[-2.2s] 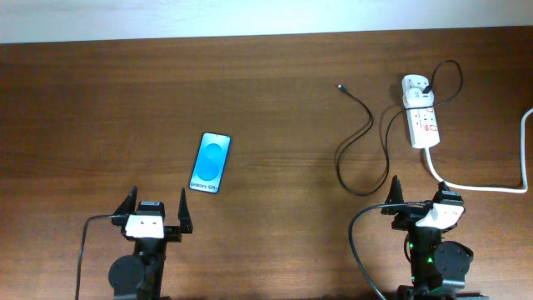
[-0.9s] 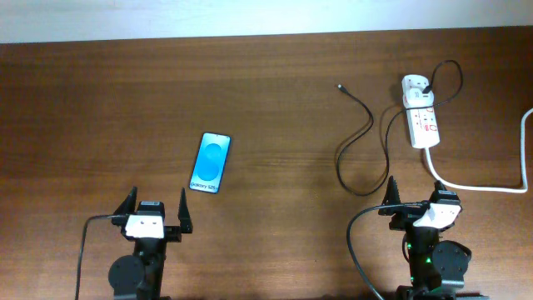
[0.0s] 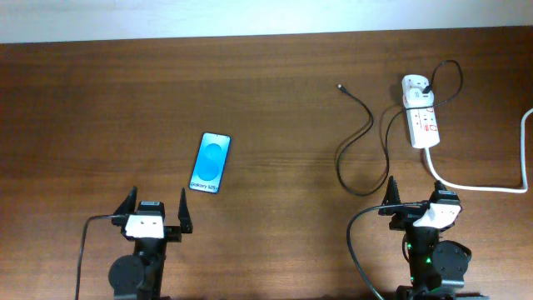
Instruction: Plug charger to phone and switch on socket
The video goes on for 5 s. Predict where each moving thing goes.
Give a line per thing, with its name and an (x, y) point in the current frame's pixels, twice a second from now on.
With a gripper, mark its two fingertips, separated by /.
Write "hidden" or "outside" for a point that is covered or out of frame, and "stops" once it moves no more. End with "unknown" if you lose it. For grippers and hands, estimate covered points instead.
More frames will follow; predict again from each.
robot's left gripper: (136, 188)/(182, 189) (136, 188)/(182, 189) (136, 187)/(182, 188) (134, 190)/(183, 193) (130, 169)/(181, 175) (150, 173)/(197, 184) (145, 139)/(190, 139) (161, 156)/(203, 159) (184, 159)/(221, 165) (190, 167)/(225, 173) (195, 157)/(229, 164)

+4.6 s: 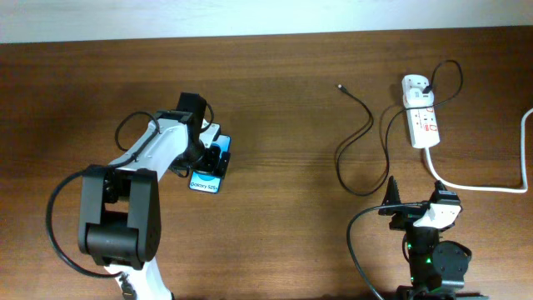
blue-screen smartphone: (210, 163) (210, 163) (210, 163) (209, 163) (209, 163) (209, 163) (209, 163) (207, 172) (207, 178) (210, 187) (233, 197)
robot's left gripper: (191, 167)/(225, 173) (196, 154)/(230, 161) (195, 157)/(229, 165) (194, 168)/(224, 175) (194, 166)/(228, 173) (196, 157)/(230, 164) (197, 161)/(225, 168) (197, 166)/(222, 172) (196, 173)/(223, 177) (196, 180)/(225, 182) (225, 196)/(250, 191)

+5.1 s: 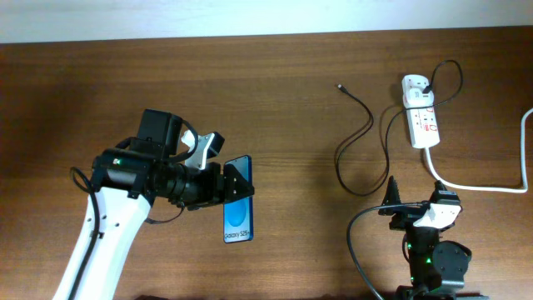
blue-screen smartphone: (238, 199) (237, 181) (226, 177) (223, 178) (222, 178) (221, 178) (221, 179) stops
robot's left gripper: (227, 197)/(251, 191) (224, 181)/(247, 168) (211, 180)/(234, 160) (209, 184)/(231, 161) (208, 183)/(230, 161) stops
robot's right gripper: (392, 178)/(436, 182) (392, 178)/(436, 182) (392, 178)/(436, 182) (392, 178)/(436, 182) (392, 178)/(435, 181) (337, 217)/(349, 204) (331, 238)/(335, 222) (330, 243)/(332, 227) (335, 226)/(338, 217) (343, 178)/(351, 179) (362, 177)/(391, 189)

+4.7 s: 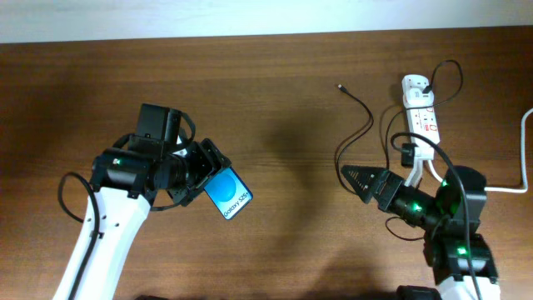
blue-screen smartphone: (220, 181) (220, 184) (219, 186) (220, 186) (223, 173) (227, 159) (227, 153) (228, 153) stops
robot's left gripper: (205, 185)/(227, 163) (206, 186)/(228, 163) (207, 192)/(229, 169) (207, 192)/(229, 169) (211, 179)/(230, 154) (215, 169)/(229, 141) (216, 160)/(228, 130) (217, 160)/(229, 131) (219, 160)/(230, 131) (215, 169)/(229, 131) (213, 148)/(232, 111)
robot's right gripper: (345, 169)/(360, 176) (359, 201)/(390, 217) (357, 216)/(389, 229) (344, 218)/(371, 216) (334, 219)/(347, 200) (317, 175)/(326, 158) (250, 184)/(266, 161) (230, 163)/(244, 150) (233, 157)/(235, 154) (233, 159)/(233, 159) (236, 148)/(237, 148)

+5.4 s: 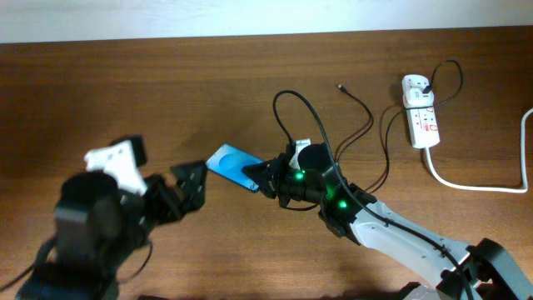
blue-screen smartphone: (240, 168) (223, 180) (223, 177) (223, 174) (220, 168) (213, 165) (209, 157) (200, 164) (181, 178) (195, 200) (206, 204)
robot's left gripper: (167, 174)/(206, 160) (121, 224)/(167, 204) (179, 213)/(210, 186) (198, 199)/(208, 166) (205, 188)/(210, 157) (204, 168)/(206, 155) (206, 152)/(206, 152) (191, 159)/(192, 158) (176, 172)/(176, 172) (191, 190)/(191, 190) (206, 196)/(207, 196)
robot's right gripper: (245, 171)/(245, 171) (234, 182)/(234, 183) (232, 185)/(232, 186) (232, 185)/(233, 186) (225, 174)/(225, 175) (215, 172)/(215, 173) (217, 162)/(217, 163) (215, 168)/(216, 180) (247, 186)/(252, 191) (284, 204)/(284, 204) (299, 230)/(299, 230)

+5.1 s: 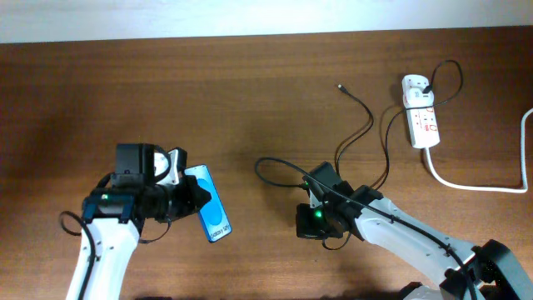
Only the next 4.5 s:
blue-screen smartphone: (208, 203) (215, 206) (227, 209) (233, 215) (235, 218) (235, 222) stops
black charger cable: (386, 137) (386, 137) (386, 137) (386, 137) (386, 137) (386, 137) (386, 137) (386, 137) (385, 147) (384, 159)
robot's left gripper: (208, 197)/(208, 196) (214, 198)/(214, 198) (228, 204)/(228, 204) (234, 211)/(234, 210) (235, 214)/(235, 214) (234, 218)/(235, 217) stops
robot's right gripper: (299, 230)/(299, 230) (299, 230)/(300, 231) (301, 232)/(301, 232) (301, 233)/(301, 233) (301, 233)/(301, 233) (299, 223)/(299, 223) (312, 154)/(313, 154) (333, 100)/(349, 99) (355, 95)/(375, 94) (351, 128)/(351, 128)

